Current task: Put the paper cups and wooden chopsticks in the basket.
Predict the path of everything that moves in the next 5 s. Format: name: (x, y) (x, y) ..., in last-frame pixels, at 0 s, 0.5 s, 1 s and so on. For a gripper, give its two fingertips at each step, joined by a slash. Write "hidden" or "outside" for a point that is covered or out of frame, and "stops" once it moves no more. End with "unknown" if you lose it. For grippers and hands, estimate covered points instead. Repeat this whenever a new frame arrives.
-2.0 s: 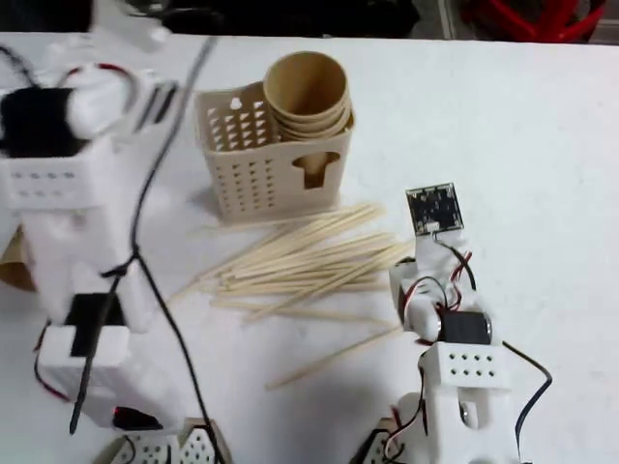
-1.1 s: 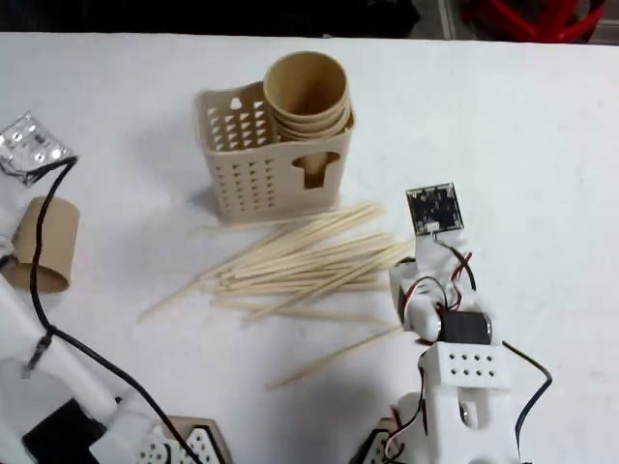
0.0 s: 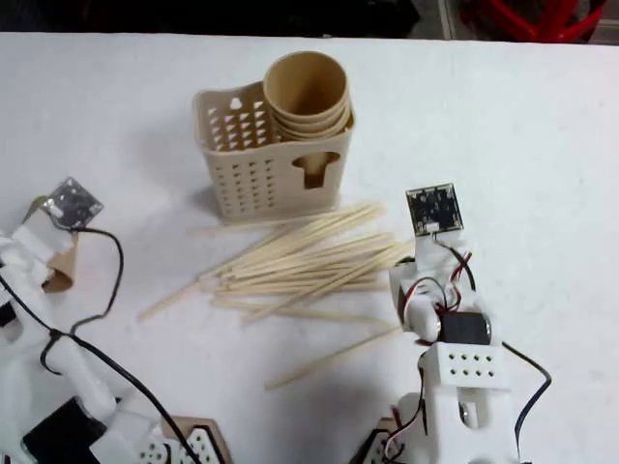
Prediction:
brown paper cup: (46, 244) (66, 232) (109, 205) (188, 153) (239, 122) (297, 99) (316, 92) (314, 96) (311, 100) stops
left gripper: (39, 266)/(21, 254) (58, 241)/(45, 233) (92, 199)/(80, 191) (166, 138)/(153, 129) (210, 103)/(196, 95) (268, 79)/(253, 70) (299, 67)/(285, 60) (290, 60)/(262, 48) (293, 59)/(257, 44) (324, 66)/(296, 53) (309, 82)/(288, 71)

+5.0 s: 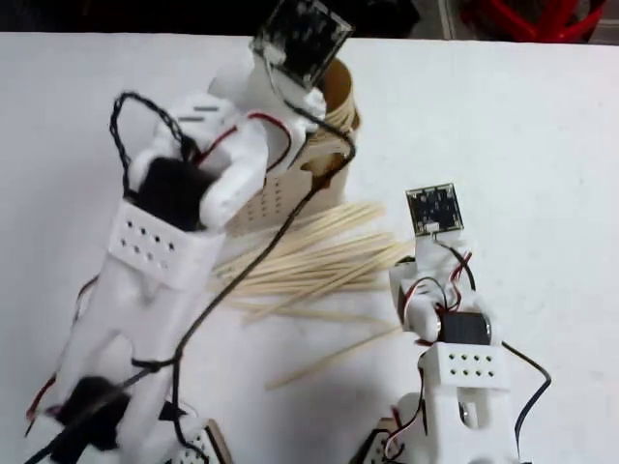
wooden chopstick: (334, 273) (334, 273) (334, 273) (334, 273) (334, 273) (334, 273) (334, 273) (348, 270) (381, 261) (417, 243) (407, 182)
left gripper: (309, 82)/(288, 71) (311, 118)/(295, 108) (300, 124)/(281, 113) (229, 183)/(209, 176) (159, 242)/(137, 238) (128, 272)/(104, 266) stops
right gripper: (406, 261)/(424, 259) (406, 261)/(424, 259) (406, 261)/(424, 259) (407, 259)/(425, 257) (408, 256)/(426, 254) (408, 247)/(433, 245) (416, 230)/(450, 232) (421, 226)/(454, 233) (426, 229)/(447, 237) (447, 201)/(458, 207) (430, 116)/(443, 119)

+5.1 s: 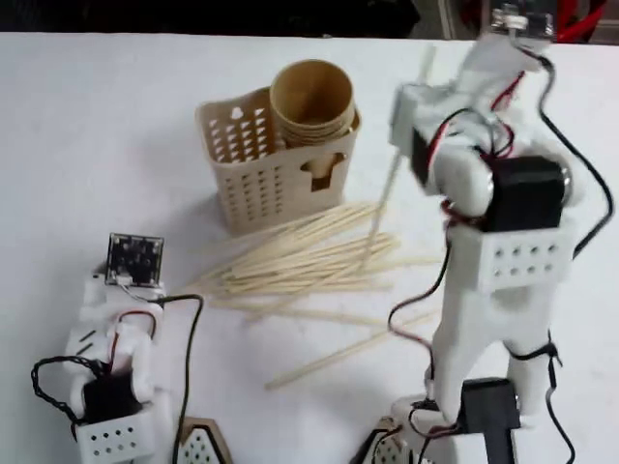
wooden chopstick: (397, 160) (280, 79) (238, 95) (248, 111) (259, 128) (266, 135) stops
wooden chopstick: (300, 273) (300, 273) (300, 273) (300, 273) (300, 273) (300, 273) (300, 273) (300, 273) (300, 273) (300, 275) (308, 286)
wooden chopstick: (324, 285) (324, 285) (324, 285) (324, 285) (324, 285) (324, 285) (324, 285) (324, 285) (321, 287) (315, 290) (313, 292)
left gripper: (126, 276)/(102, 269) (126, 276)/(102, 269) (126, 276)/(102, 269) (126, 276)/(102, 269) (126, 276)/(102, 269) (126, 276)/(102, 269) (115, 277)/(91, 273) (109, 277)/(85, 275) stops
right gripper: (412, 92)/(426, 94) (278, 24)/(293, 19) (230, 44)/(245, 40) (242, 66)/(264, 59) (253, 88)/(284, 77) (290, 201)/(314, 177) (283, 283)/(303, 257) (271, 309)/(290, 283) (265, 300)/(283, 275) (263, 282)/(277, 263) (262, 273)/(270, 263)

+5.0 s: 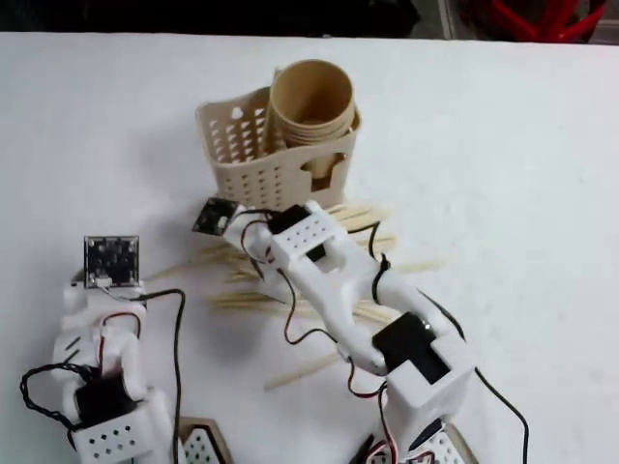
wooden chopstick: (308, 286) (309, 293) (300, 264) (264, 176) (226, 77) (233, 107) (230, 152) stops
pair of wooden chopsticks: (300, 294) (297, 302) (296, 304) (296, 304) (296, 304) (296, 304) (296, 304) (296, 304) (296, 304) (296, 304) (308, 305)
pair of wooden chopsticks: (327, 290) (331, 296) (332, 298) (332, 298) (332, 298) (332, 298) (332, 298) (332, 298) (332, 298) (332, 298) (336, 314)
wooden chopstick: (313, 292) (306, 308) (312, 334) (315, 346) stops
right gripper: (262, 273)/(270, 263) (263, 273)/(271, 265) (265, 245)/(273, 236) (238, 147)/(251, 144) (207, 41)/(225, 43) (232, 73)/(255, 69) (260, 142)/(293, 131) (282, 218)/(309, 200) (273, 266)/(297, 245) (265, 315)/(284, 291) (270, 298)/(281, 284)

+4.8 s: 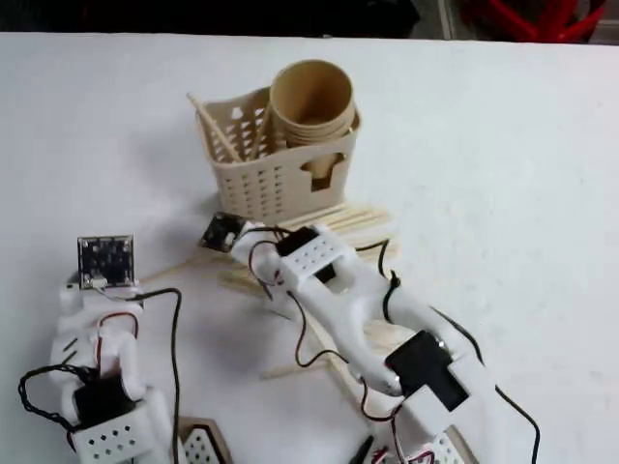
pair of wooden chopsticks: (307, 304) (309, 305) (309, 305) (293, 272) (276, 238) (252, 185) (229, 121) (221, 80) (231, 100) (234, 142) (235, 151)
right gripper: (270, 300)/(281, 283) (271, 295)/(280, 284) (270, 295)/(279, 284) (258, 260)/(268, 249) (246, 225)/(257, 214) (231, 179)/(245, 167) (208, 113)/(228, 101) (202, 69)/(224, 59) (229, 91)/(251, 81) (260, 121)/(290, 108) (355, 177)/(389, 169)

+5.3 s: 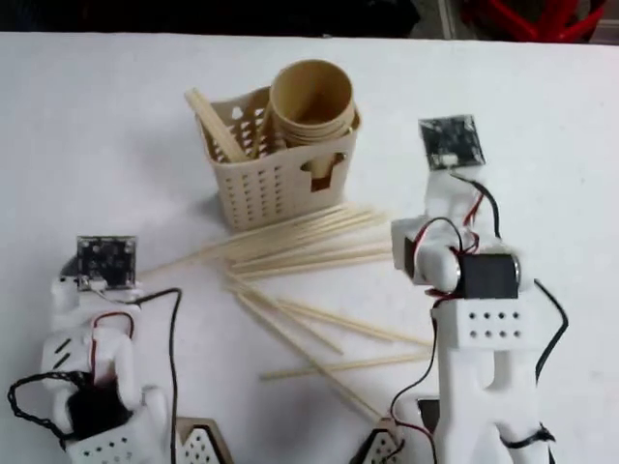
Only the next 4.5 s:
pair of wooden chopsticks: (338, 319) (338, 319) (338, 319) (339, 320) (345, 315) (351, 304) (346, 283) (329, 231) (312, 164) (294, 113)
left gripper: (104, 278)/(75, 261) (186, 285)/(166, 246) (253, 315)/(250, 271) (279, 318)/(277, 282) (298, 317)/(297, 292) (303, 313)/(301, 299) (300, 297)/(298, 287) (281, 260)/(276, 250) (272, 205)/(264, 195) (277, 147)/(263, 135)
right gripper: (414, 218)/(449, 213) (457, 237)/(486, 246) (470, 240)/(497, 251) (472, 240)/(500, 253) (474, 241)/(501, 253) (477, 242)/(504, 254) stops

